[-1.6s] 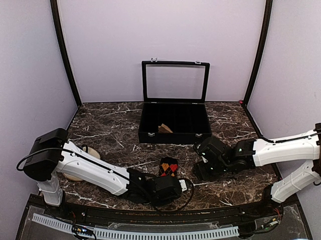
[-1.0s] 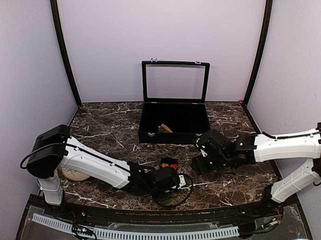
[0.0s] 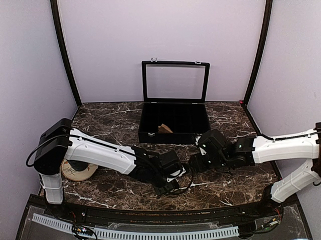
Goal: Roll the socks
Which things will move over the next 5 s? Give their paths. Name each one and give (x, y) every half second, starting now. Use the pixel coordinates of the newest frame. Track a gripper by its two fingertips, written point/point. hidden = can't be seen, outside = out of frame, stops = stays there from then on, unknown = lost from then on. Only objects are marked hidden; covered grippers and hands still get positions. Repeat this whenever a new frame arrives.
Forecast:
black, red and orange argyle socks: hidden hidden hidden (165, 179) (163, 179) (162, 180) (161, 180) (160, 181) stops
left gripper: (163, 194)/(175, 190) (163, 193)/(173, 189) (162, 192)/(171, 188) (162, 190)/(169, 187) (160, 190)/(167, 187) (159, 189)/(165, 186) (157, 188)/(164, 185) (156, 188)/(162, 184) (155, 188)/(161, 184) stops
right gripper: (194, 173)/(190, 160) (194, 177)/(189, 167) (195, 182)/(189, 174) (195, 187)/(189, 180) (186, 199)/(180, 195) (178, 205)/(173, 199) (174, 204)/(169, 198) (171, 204)/(166, 198) (170, 206)/(165, 201) stops

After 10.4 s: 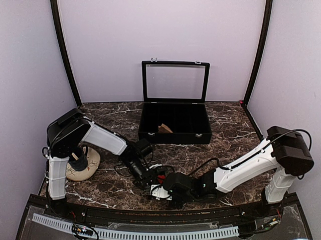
black, red and orange argyle socks: (159, 182) (156, 185) (154, 187) (154, 187) (155, 186) (156, 186) stops
left gripper: (151, 190)/(158, 185) (148, 185)/(153, 182) (145, 182)/(148, 179) (142, 182)/(145, 179) (141, 188)/(145, 184) (146, 197)/(150, 192) (148, 200)/(152, 194) (149, 201)/(153, 195) (151, 201)/(156, 195) stops
right gripper: (167, 205)/(161, 199) (164, 203)/(160, 197) (162, 201)/(158, 195) (161, 198)/(158, 193) (161, 198)/(158, 193) (160, 197)/(156, 193) (159, 197)/(155, 193) (159, 197)/(155, 193) (160, 197)/(156, 193) stops

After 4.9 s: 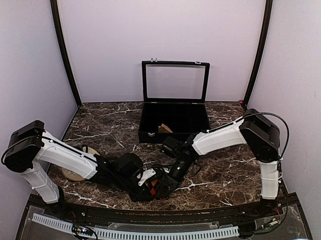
left gripper: (151, 199)/(156, 195) (152, 198)/(157, 194) (152, 197)/(157, 193) (152, 196)/(157, 192) (152, 195)/(157, 191) (151, 195)/(156, 191) (150, 193)/(155, 189) (149, 191)/(154, 187) (148, 190)/(153, 186) (147, 188)/(152, 184) (146, 186)/(150, 182)
right gripper: (161, 197)/(157, 193) (165, 194)/(161, 190) (168, 189)/(164, 185) (172, 181)/(168, 178) (172, 186)/(168, 182) (171, 195)/(166, 189) (169, 206)/(164, 200) (166, 207)/(161, 202) (164, 206)/(159, 200) (163, 200)/(158, 195) (162, 197)/(157, 191)

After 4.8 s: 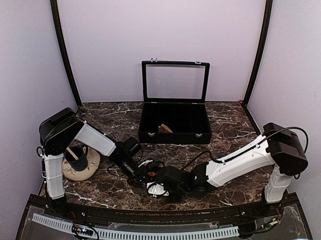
black, red and orange argyle socks: (154, 180) (154, 181) (154, 182) (155, 182) (157, 183) (159, 184) (161, 185) (161, 185) (162, 184) stops
left gripper: (146, 188)/(151, 184) (144, 181)/(147, 177) (139, 173)/(141, 170) (141, 179)/(145, 174) (144, 187)/(151, 181) (147, 193)/(156, 188) (148, 195)/(159, 191) (149, 196)/(160, 192) (151, 195)/(162, 191) (154, 194)/(163, 189) (155, 192)/(163, 188)
right gripper: (162, 199)/(157, 193) (162, 194)/(157, 188) (161, 190)/(157, 185) (161, 191)/(157, 187) (162, 192)/(158, 188) (164, 193)/(160, 188) (166, 192)/(162, 188) (167, 192)/(163, 188) (170, 189)/(166, 185) (174, 186)/(170, 182) (179, 179)/(175, 175)

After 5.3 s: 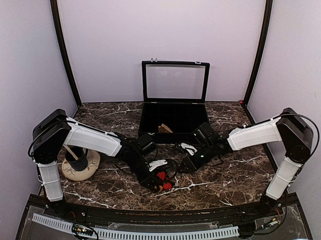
black, red and orange argyle socks: (162, 181) (160, 182) (156, 182) (154, 182) hidden hidden (150, 184) stops
left gripper: (155, 191)/(162, 187) (154, 192)/(161, 187) (149, 192)/(156, 187) (146, 190)/(153, 186) (144, 189)/(151, 185) (142, 187)/(148, 183) (139, 179)/(144, 175) (132, 174)/(136, 171) (132, 188)/(138, 183) (140, 195)/(148, 189) (143, 196)/(152, 190)
right gripper: (182, 173)/(178, 170) (182, 184)/(176, 179) (168, 197)/(162, 192) (162, 200)/(157, 195) (161, 200)/(156, 195) (159, 197)/(155, 192) (158, 194)/(154, 189) stops

